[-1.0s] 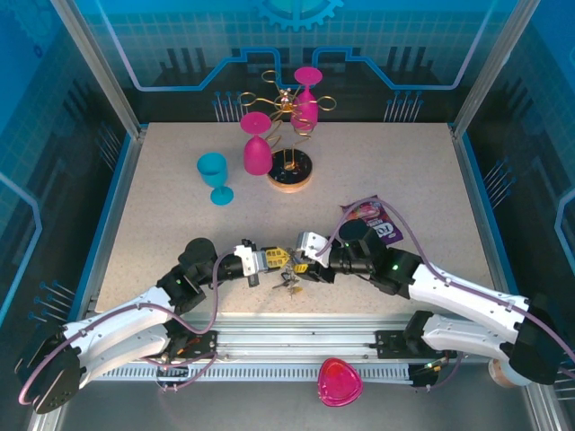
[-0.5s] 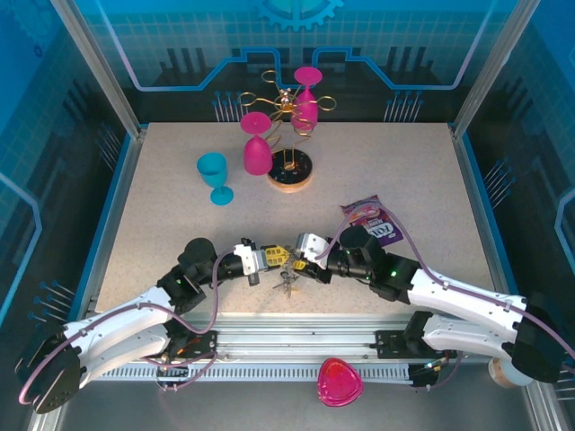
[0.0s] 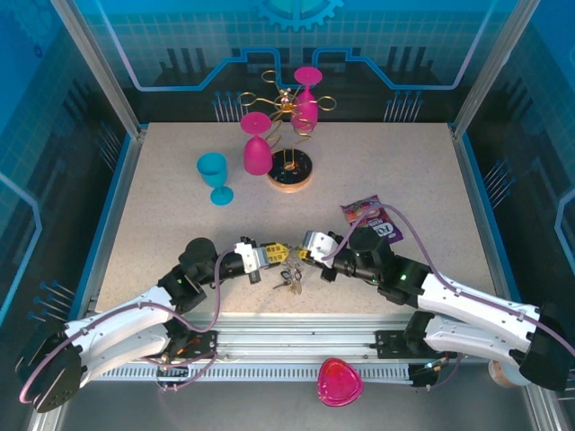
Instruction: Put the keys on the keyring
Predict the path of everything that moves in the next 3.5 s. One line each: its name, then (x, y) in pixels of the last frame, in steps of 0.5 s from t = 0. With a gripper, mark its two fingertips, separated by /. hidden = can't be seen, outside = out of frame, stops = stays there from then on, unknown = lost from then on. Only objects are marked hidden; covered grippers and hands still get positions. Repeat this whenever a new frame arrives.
gray keyring holder with keys: (291, 266) (291, 263) (294, 254) (246, 249) (254, 255) (273, 257) (282, 257) (282, 257)
key with blue tag: (299, 256) (299, 251) hidden hidden hidden hidden (331, 247) (331, 247)
robot's left gripper: (288, 251)/(289, 251) (289, 249)/(289, 249) (268, 221)/(284, 252) (188, 198)/(226, 208) (173, 201)/(211, 202) (178, 203)/(215, 204) (168, 208)/(203, 204) (174, 214)/(206, 212)
robot's right gripper: (300, 250)/(300, 249) (301, 245)/(302, 244) (294, 231)/(295, 231) (245, 230)/(245, 229) (276, 235)/(276, 234) (319, 248)/(320, 242) (358, 219)/(375, 206) (377, 221)/(397, 216)

